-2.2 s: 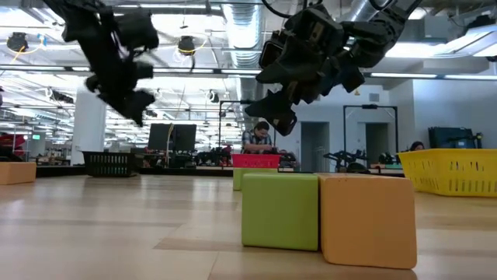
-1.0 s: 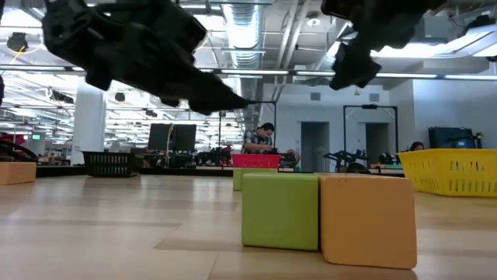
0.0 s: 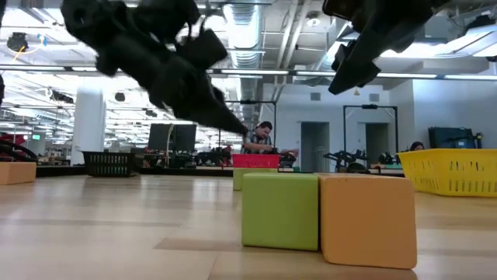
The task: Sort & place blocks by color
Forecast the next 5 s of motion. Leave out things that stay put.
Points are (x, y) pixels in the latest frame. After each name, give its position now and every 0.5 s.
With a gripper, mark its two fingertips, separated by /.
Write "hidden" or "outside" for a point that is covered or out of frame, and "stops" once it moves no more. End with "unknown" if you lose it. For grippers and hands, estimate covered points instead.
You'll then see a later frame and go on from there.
orange rectangular block: (16, 173) (16, 173) (16, 173) (16, 173) (16, 173) (16, 173) (16, 173) (16, 173) (44, 174) (157, 136) (224, 113)
robot's left gripper: (247, 133)/(242, 133) (135, 150)/(146, 143) (50, 154)/(68, 160) (21, 147)/(39, 157) (75, 164)/(92, 163) (17, 155)/(40, 162) (1, 158)/(28, 170) (1, 172)/(22, 187) (58, 180)/(73, 186) (127, 163)/(131, 164) (245, 114)/(251, 111)
robot's right gripper: (350, 65)/(332, 93) (341, 74)/(325, 98) (348, 80)/(332, 103) (346, 79)/(327, 101) (314, 81)/(302, 99) (297, 95)/(288, 106) (304, 125)/(292, 131) (310, 131)/(297, 134) (337, 147)/(323, 151) (365, 135)/(352, 142) (384, 70)/(373, 81)

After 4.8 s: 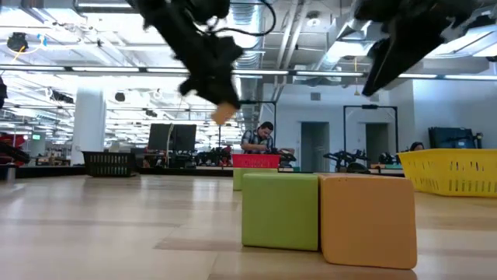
robot's left gripper: (231, 111)/(236, 109) (250, 137)/(256, 134) (242, 145)/(259, 139) (226, 90)/(240, 88) (172, 69)/(171, 67) (53, 70)/(15, 33) outside outside outside (15, 129)/outside (16, 129)/outside
robot's right gripper: (376, 88)/(365, 96) (391, 65)/(379, 79) (397, 69)/(383, 82) (396, 69)/(384, 82) (351, 34)/(348, 59) (300, 26)/(297, 62) outside/(246, 29) outside/(251, 34) (288, 55)/(285, 101) (264, 107)/(275, 139) (288, 220)/(293, 209)

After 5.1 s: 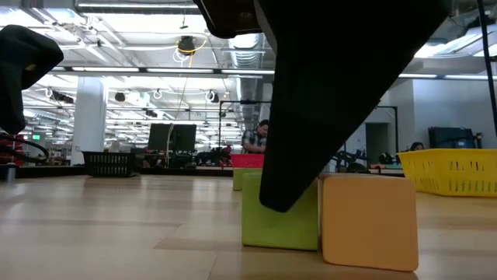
green cube: (280, 211) (233, 115) (352, 119) (471, 123) hidden hidden hidden hidden hidden hidden hidden
robot's left gripper: (16, 129)/outside (16, 130)/outside (32, 127)/outside (25, 130)/outside (27, 130)/outside (41, 131)/outside (163, 39)/(157, 22) (239, 111)/(242, 113) (251, 161)/(257, 167) (257, 181)/(263, 183) (259, 169)/(263, 170)
robot's right gripper: (287, 219)/(292, 209) (236, 101)/(242, 114) (405, 56)/(405, 53) (470, 123)/(474, 122) (487, 140)/(494, 136) (478, 136)/(484, 138) (461, 116)/(458, 127) (450, 82)/(440, 103) (486, 68)/(462, 96) (490, 64)/(464, 93) (490, 63)/(464, 93)

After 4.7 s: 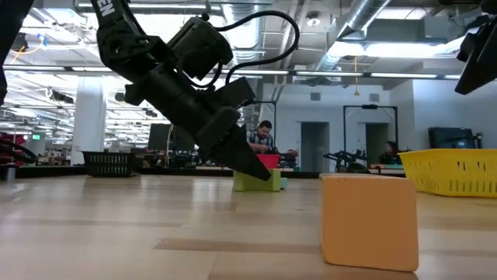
green rectangular block: (257, 180) (257, 180) (257, 180) (259, 178) (292, 153) (374, 108) (449, 116) (447, 114) hidden hidden hidden
robot's left gripper: (260, 179)/(265, 182) (258, 150)/(261, 150) (240, 182)/(242, 187) (243, 181)/(245, 184) (257, 150)/(259, 149) (366, 112)/(374, 108) (445, 118)/(456, 114) (427, 117)/(439, 114) (408, 108)/(433, 98) (258, 93)/(259, 91) (202, 67)/(198, 39)
robot's right gripper: (490, 64)/(464, 93) (489, 64)/(463, 93) (484, 63)/(460, 92) (483, 63)/(459, 92) (483, 31)/(453, 73) outside outside outside outside outside outside/(335, 7)

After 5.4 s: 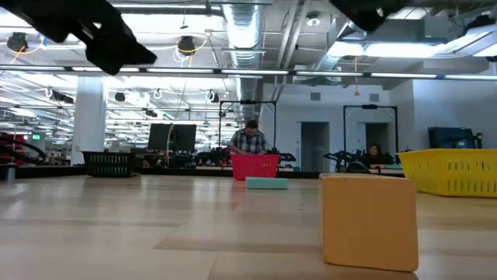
orange cube: (370, 222) (370, 222) (370, 222) (337, 215) (299, 77) (238, 90) (259, 135) hidden hidden hidden hidden
robot's left gripper: (155, 60)/(123, 24) (158, 57)/(126, 28) (157, 57)/(125, 28) (157, 57)/(124, 27) (143, 69)/(102, 41) (124, 101)/(90, 78) (129, 95)/(91, 75) (131, 90)/(91, 70) (116, 96)/(64, 68) outside outside
robot's right gripper: outside/(341, 12) (467, 32)/(322, 74) (437, 156)/(309, 148) (417, 213)/(301, 190) (320, 87)/(288, 94) (233, 93)/(235, 94) (255, 134)/(261, 136) (254, 141)/(266, 145) (257, 120)/(273, 127) (303, 57)/(313, 64) (340, 74)/(352, 84)

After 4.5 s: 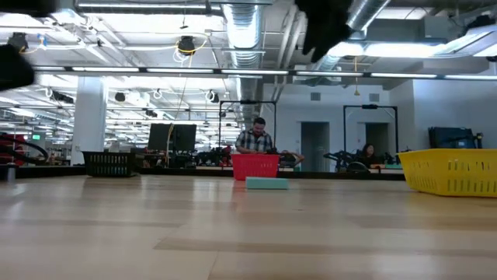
robot's left gripper: outside outside outside outside outside outside outside outside outside (99, 128)/(106, 129) (237, 127)/(243, 124)
robot's right gripper: (303, 57)/(313, 64) (340, 74)/(352, 84) (340, 71)/(351, 82) (336, 69)/(347, 81) (340, 64)/(345, 76) (348, 62)/(346, 74) (348, 62)/(344, 72) (353, 63)/(347, 73) (360, 68)/(355, 77) (374, 75)/(370, 81) (379, 98)/(381, 102)

